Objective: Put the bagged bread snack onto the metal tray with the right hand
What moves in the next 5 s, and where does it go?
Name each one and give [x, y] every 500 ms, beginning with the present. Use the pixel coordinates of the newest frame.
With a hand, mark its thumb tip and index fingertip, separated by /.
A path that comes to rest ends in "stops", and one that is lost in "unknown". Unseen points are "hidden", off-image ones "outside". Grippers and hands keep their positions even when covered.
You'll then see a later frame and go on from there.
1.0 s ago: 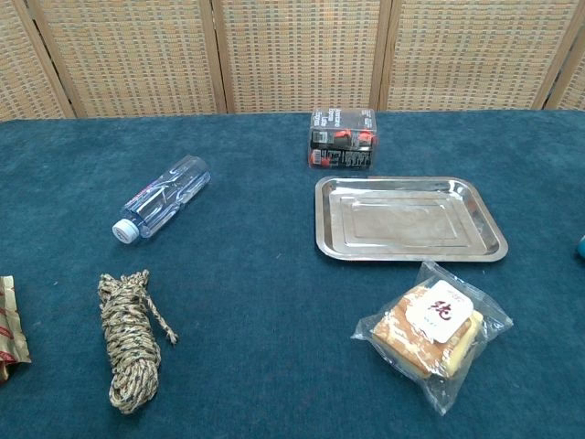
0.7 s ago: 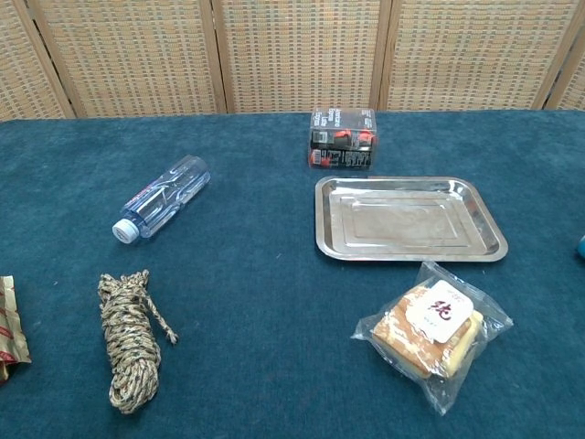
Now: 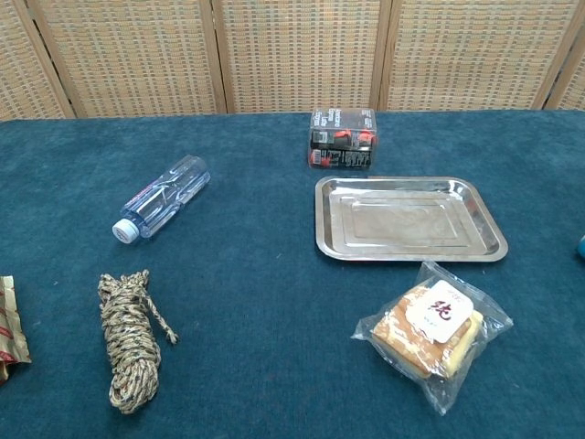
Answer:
bagged bread snack: [431, 332] [431, 332] [431, 332] [431, 332] [431, 332] [430, 331] [437, 333] [474, 347] [473, 302] [452, 224] [431, 182]
silver and black robot hand: outside outside [583, 325]/[519, 201] [575, 422]/[451, 294] [515, 419]/[391, 309] [482, 428]/[356, 334] [468, 412]/[362, 339] [462, 394]/[405, 351] [447, 341]/[406, 309] [424, 260]/[394, 232] [403, 212]/[380, 186]

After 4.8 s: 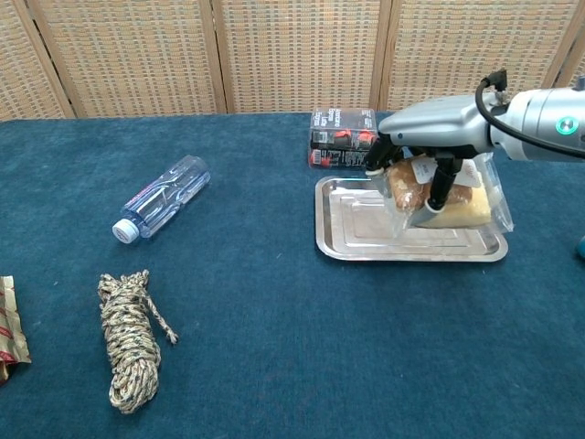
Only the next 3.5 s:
bagged bread snack: [440, 189] [422, 174] [420, 176] [413, 195] [407, 204] stops
silver and black robot hand: [409, 222]/[386, 196] [395, 200]/[373, 175] [397, 196]/[359, 165] [409, 196]/[353, 154] [449, 173]/[386, 115] outside outside outside

